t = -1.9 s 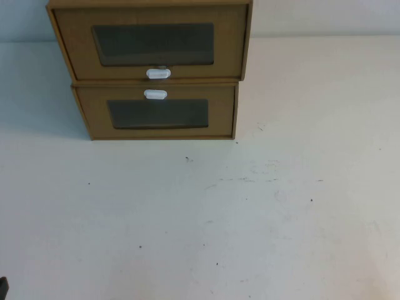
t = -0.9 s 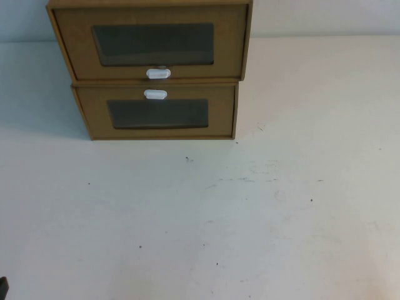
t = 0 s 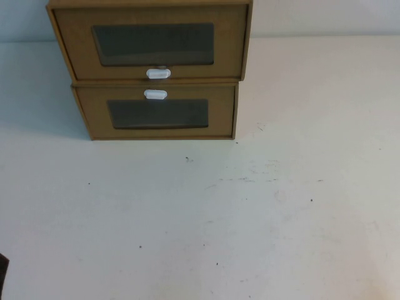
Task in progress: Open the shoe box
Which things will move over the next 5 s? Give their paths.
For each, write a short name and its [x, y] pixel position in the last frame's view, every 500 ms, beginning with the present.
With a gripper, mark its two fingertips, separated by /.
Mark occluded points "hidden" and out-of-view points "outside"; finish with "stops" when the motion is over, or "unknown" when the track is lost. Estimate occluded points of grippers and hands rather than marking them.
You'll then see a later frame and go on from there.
brown cardboard shoe box drawer: [152, 43] [152, 43] [152, 43] [152, 43] [152, 43] [152, 44] [153, 44] [153, 44] [154, 46] [154, 49] [155, 52]
left gripper: [1, 254]/[8, 260] outside [66, 107]/[60, 135] outside outside outside outside outside outside outside [130, 2]/[154, 4]
right gripper: outside outside outside outside outside outside outside outside [187, 118]/[180, 137] [174, 99]/[169, 120] [160, 81]/[157, 103]

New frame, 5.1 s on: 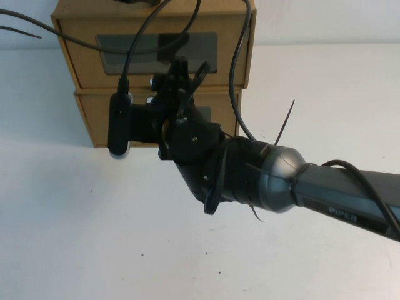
right gripper: [157, 77]/[155, 100] [157, 76]/[155, 97] [157, 75]/[156, 94] [157, 74]/[156, 91] [159, 76]/[157, 90] [160, 78]/[159, 89] [161, 80]/[160, 88] [150, 101]/[148, 111] [166, 76]/[164, 92] [162, 79]/[161, 91] [161, 76]/[160, 87]

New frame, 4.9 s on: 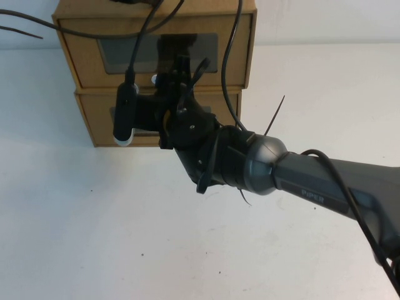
brown cardboard shoe box drawer: [156, 52] [156, 52] [156, 52] [157, 54] [157, 59] [155, 76] [157, 97] [154, 98] [151, 100] stops
right gripper: [161, 76]/[160, 87] [161, 77]/[160, 85] [161, 78]/[159, 84] [161, 81]/[160, 87] [159, 91]/[157, 97] [160, 137]/[159, 143] [164, 176]/[162, 182] [190, 116]/[185, 132] [216, 56]/[208, 81] outside outside

